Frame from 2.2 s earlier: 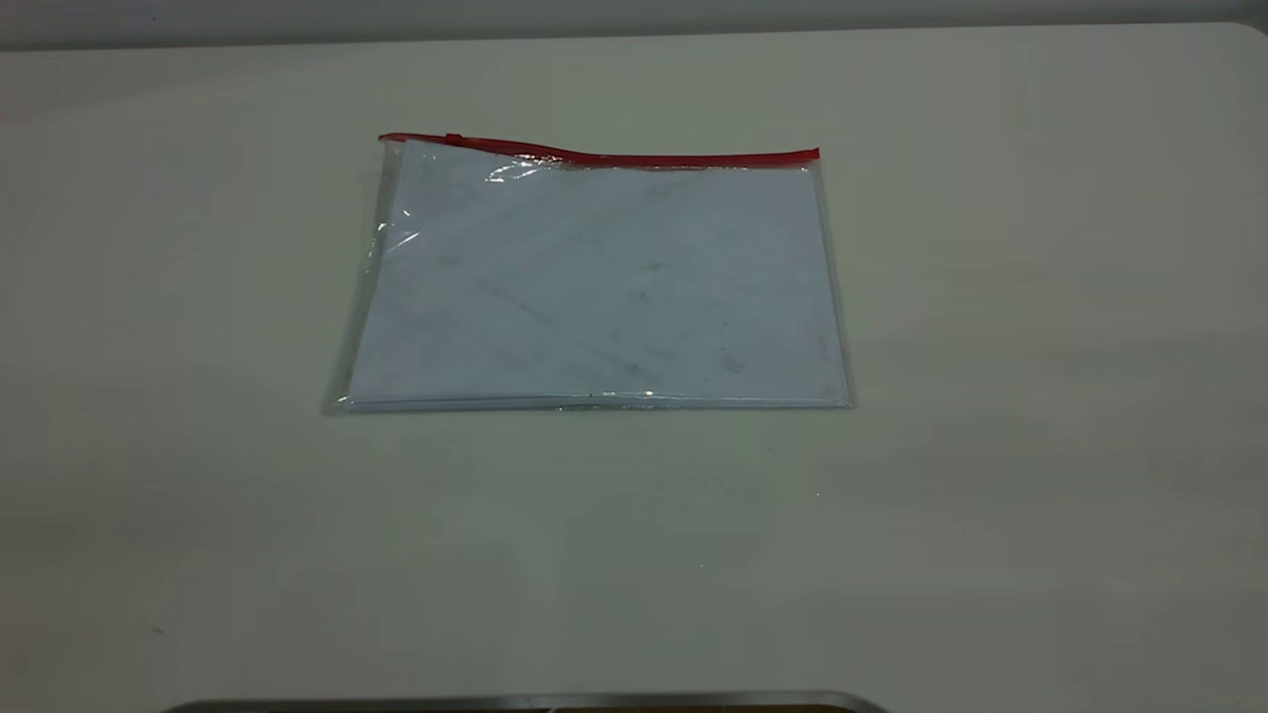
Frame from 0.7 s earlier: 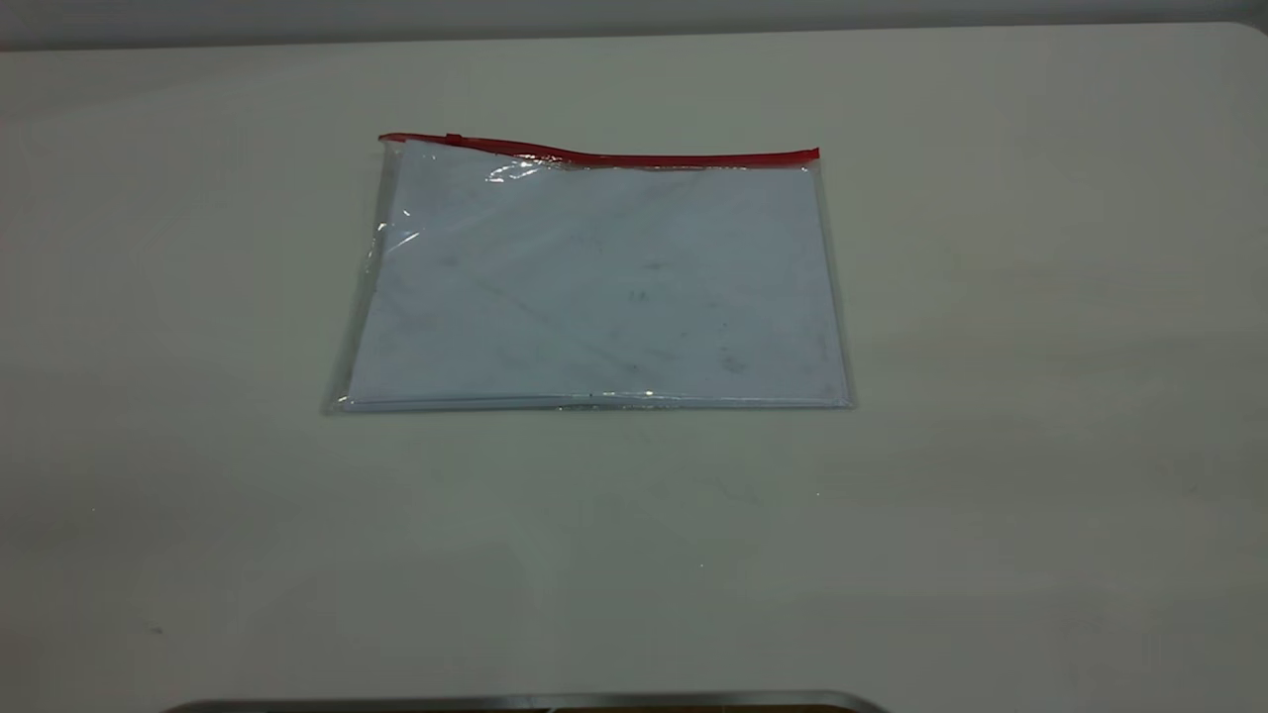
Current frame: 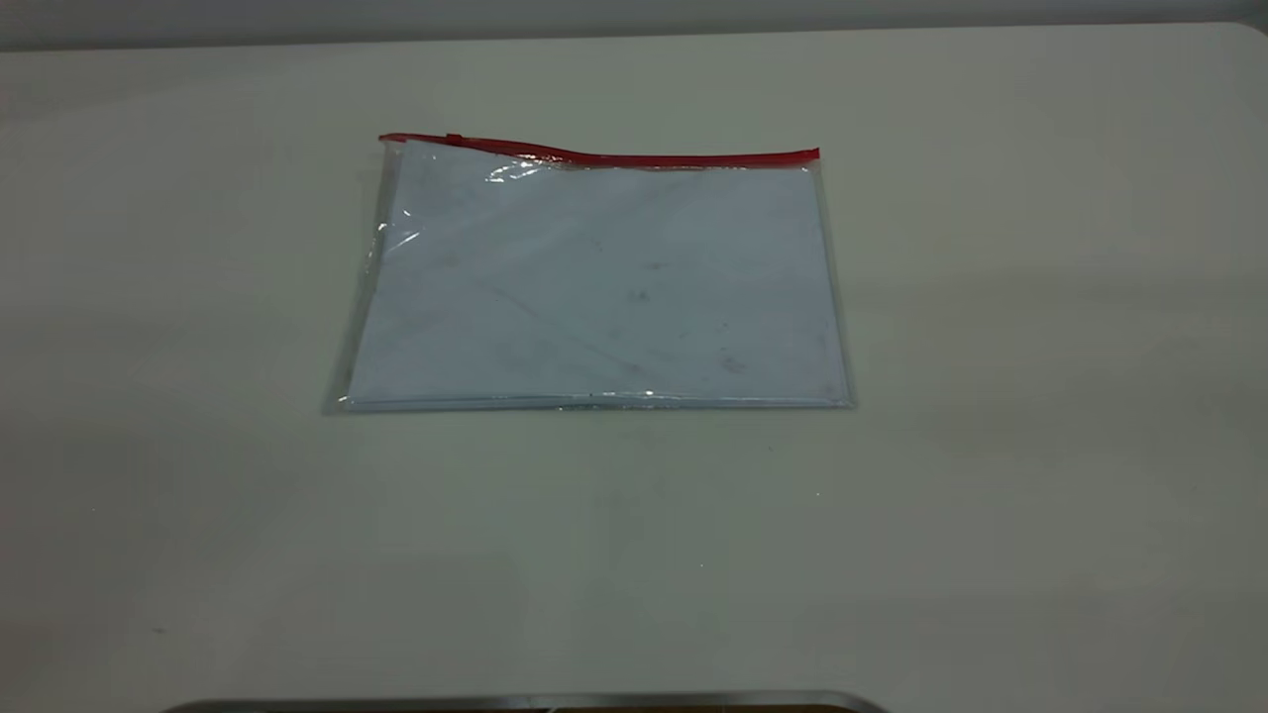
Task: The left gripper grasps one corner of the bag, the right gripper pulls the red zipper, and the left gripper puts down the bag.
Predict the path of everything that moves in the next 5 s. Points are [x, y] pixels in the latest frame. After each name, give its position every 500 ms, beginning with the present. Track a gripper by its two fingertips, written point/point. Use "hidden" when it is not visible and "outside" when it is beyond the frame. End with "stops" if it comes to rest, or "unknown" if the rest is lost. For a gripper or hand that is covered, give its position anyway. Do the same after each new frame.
clear plastic bag with red zipper: [598, 281] [598, 281] [598, 281] [598, 281] [598, 281] [598, 281] [598, 279] [605, 283] [615, 305] [591, 329] [593, 334]
robot's left gripper: outside outside outside [165, 58]/[234, 50] [318, 156]/[370, 142] [379, 184]/[423, 162] [422, 182]/[465, 163] [447, 172]/[452, 171] [488, 176]/[489, 178] [465, 175]/[465, 177] [489, 178]/[489, 181]
robot's right gripper: outside outside outside [783, 26]/[835, 30] [780, 43]/[832, 45] [779, 39]/[831, 42] [779, 39]/[831, 42] [755, 13]/[805, 13] [639, 22]/[680, 24] [539, 73]/[579, 77] [496, 94]/[537, 101]

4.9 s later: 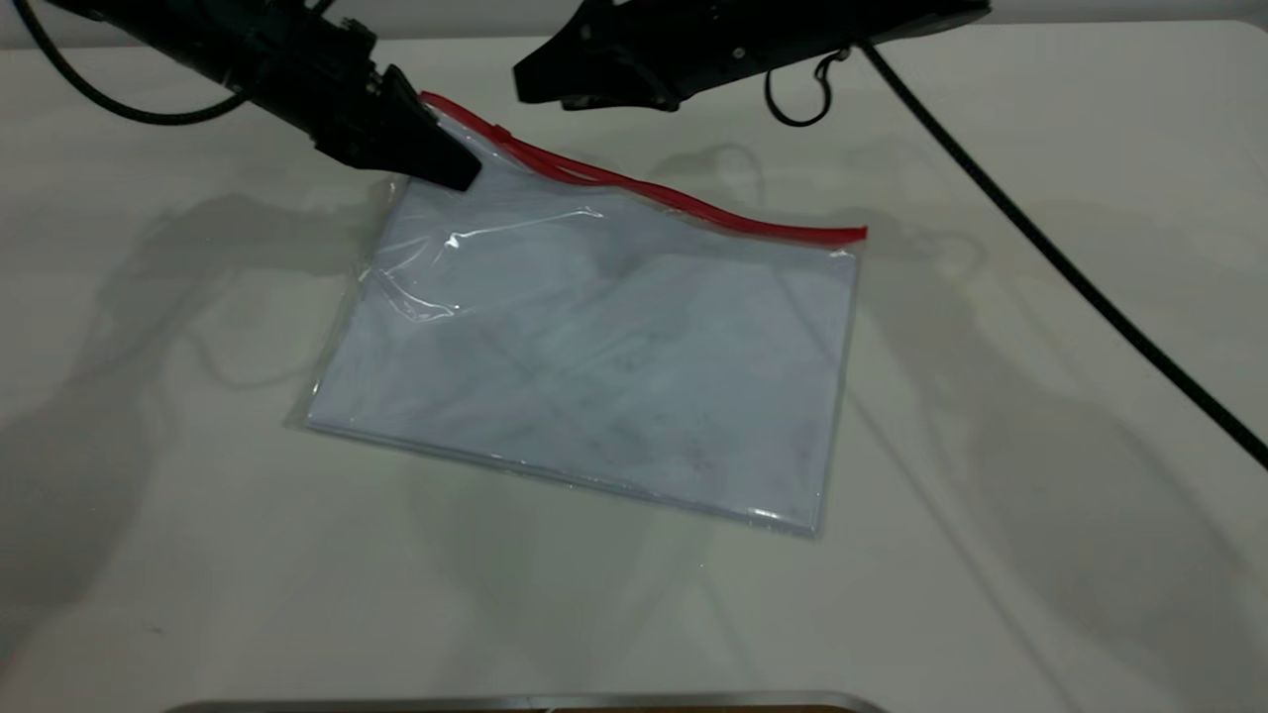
clear plastic bag with red zipper: [588, 331] [606, 345] [604, 346] [593, 345] [566, 310] [539, 283] [510, 253] [511, 248] [530, 271] [562, 312] [571, 324]
robot's left gripper: [473, 175]/[473, 178] [498, 178]/[498, 181] [497, 177]/[498, 180] [486, 155]/[487, 157] [479, 100]/[479, 102] [455, 67]/[456, 69] [434, 44]/[435, 46] [431, 40]/[432, 41] [488, 98]/[493, 97] [440, 9]/outside outside
robot's right gripper: [514, 85]/[554, 93] [500, 146]/[539, 153] [510, 143]/[521, 145] [525, 136]/[527, 136] [568, 128]/[570, 128] [663, 196]/[665, 195] [788, 240]/[789, 240] [806, 253]/[813, 249] outside outside outside

